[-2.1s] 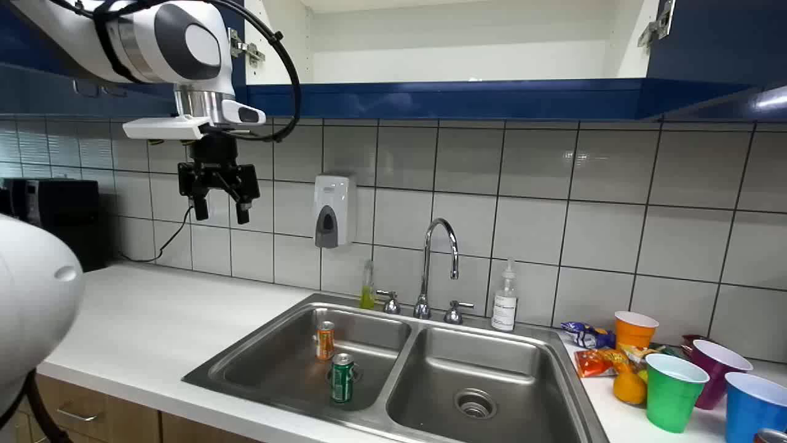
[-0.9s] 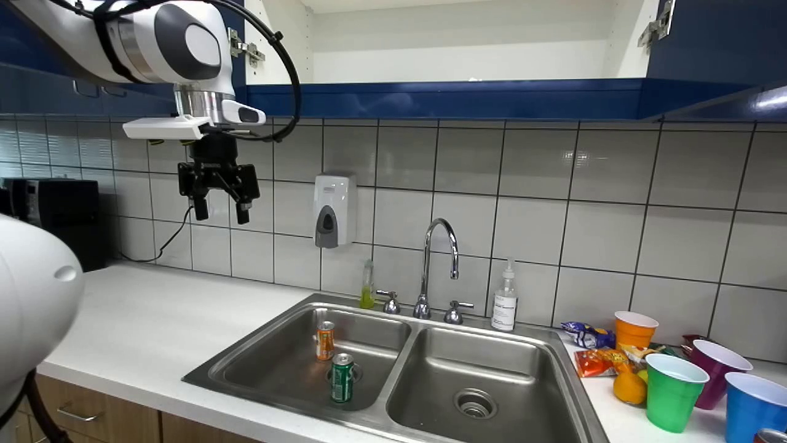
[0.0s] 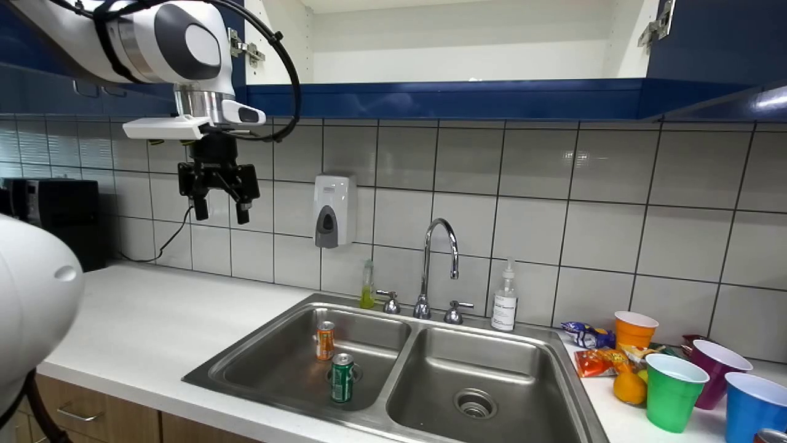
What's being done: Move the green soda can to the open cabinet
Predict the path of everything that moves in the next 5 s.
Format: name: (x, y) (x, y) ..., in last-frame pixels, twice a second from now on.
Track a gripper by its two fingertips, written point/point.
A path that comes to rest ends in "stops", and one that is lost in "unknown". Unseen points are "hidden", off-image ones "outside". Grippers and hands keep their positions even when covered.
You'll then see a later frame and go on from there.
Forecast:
gripper: (245, 222)/(205, 220) (245, 226)/(205, 224) (248, 251)/(209, 248) (256, 283)/(218, 278) (273, 317)/(234, 311) (293, 346)/(255, 340) (314, 364)/(277, 359) (328, 369)/(293, 363) (330, 371)/(297, 367) (331, 379)/(299, 375) (329, 391)/(300, 386)

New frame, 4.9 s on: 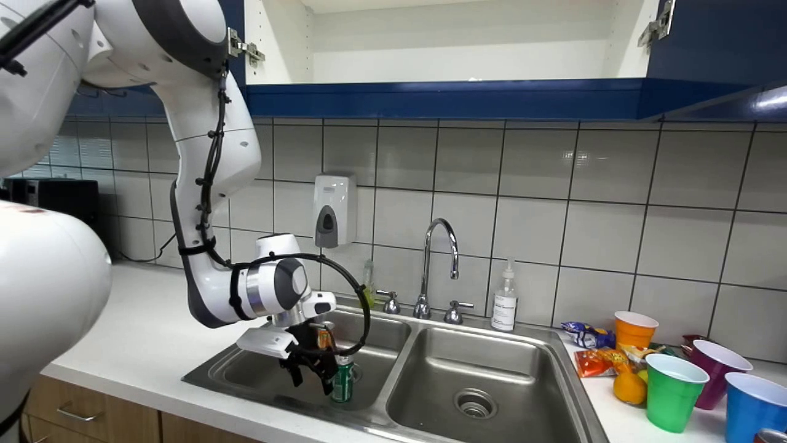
gripper: (329, 390)/(299, 385) (336, 391)/(308, 385) (342, 389)/(315, 383) (344, 386)/(318, 381) (348, 382)/(323, 378) (348, 379)/(322, 375) (348, 377)/(323, 373) (351, 377)/(326, 373) stops

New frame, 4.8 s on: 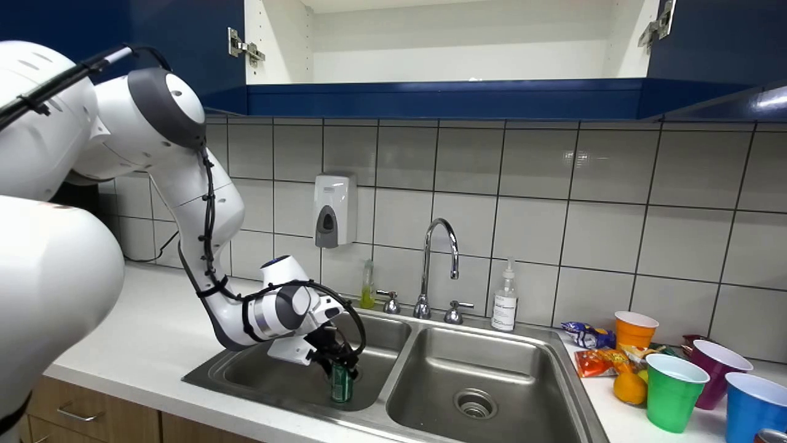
green soda can: (342, 378) (342, 378) (342, 378) (342, 378) (342, 378) (342, 380) (339, 376) (335, 371) (329, 362) (324, 352) (313, 342)
gripper: (355, 374)/(331, 372) (355, 375)/(330, 373) (354, 374)/(329, 372) (354, 374)/(329, 372) (354, 375)/(334, 374) (352, 375)/(336, 374) (350, 375)/(334, 374) (345, 368)/(328, 367) (338, 359)/(319, 359) (336, 349)/(316, 350) (327, 340)/(306, 341)

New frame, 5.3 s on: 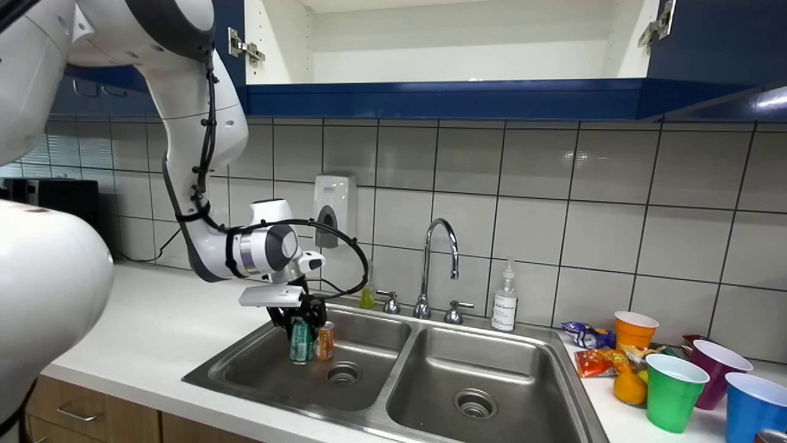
green soda can: (301, 341) (281, 332) (263, 321) (255, 302) (249, 281) (244, 259) (238, 237) (232, 213) (230, 192) (234, 172) (241, 151)
gripper: (315, 338)/(293, 339) (292, 334)/(268, 334) (279, 320)/(254, 320) (270, 301)/(244, 301) (264, 283)/(237, 283) (263, 261)/(235, 262) (255, 237)/(227, 238) (251, 214)/(222, 216) (249, 193)/(220, 195) (253, 172)/(224, 175) (261, 152)/(232, 156)

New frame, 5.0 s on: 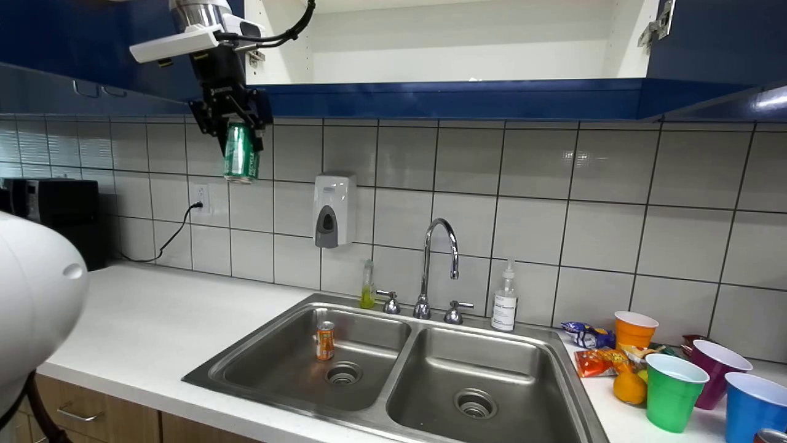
green soda can: (241, 151) (243, 132) (244, 115) (244, 98) (245, 81) (249, 70) (253, 59) (257, 47) (261, 40) stops
gripper: (261, 152)/(232, 156) (263, 132)/(234, 137) (262, 112)/(233, 118) (261, 91)/(232, 98) (264, 80)/(236, 87) (269, 72)/(241, 80) (273, 55)/(245, 64) (275, 45)/(247, 55) (280, 33)/(253, 43) stops

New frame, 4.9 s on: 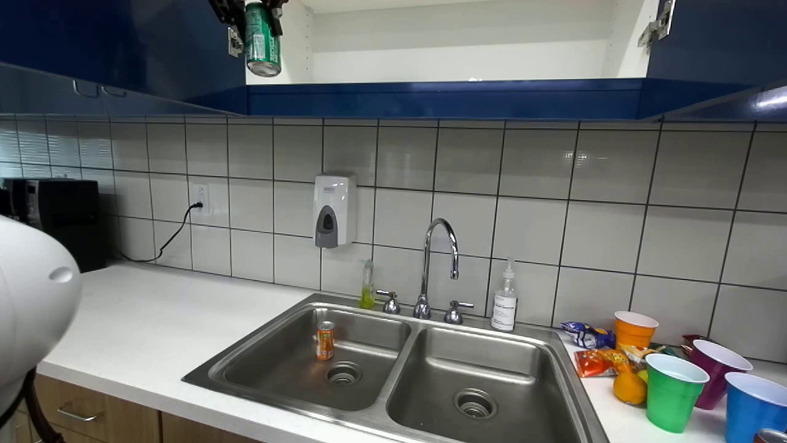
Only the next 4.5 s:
green soda can: (262, 38) (262, 38) (262, 38) (263, 40) (272, 34) (286, 22) (293, 8) (303, 0) (318, 4) (330, 12)
gripper: (280, 37)/(253, 47) (280, 37)/(253, 47) (280, 37)/(253, 47) (281, 39)/(254, 49) (289, 34)/(262, 44) (305, 18)/(279, 29) (311, 0)/(285, 11) outside outside/(310, 5) (345, 3)/(322, 15)

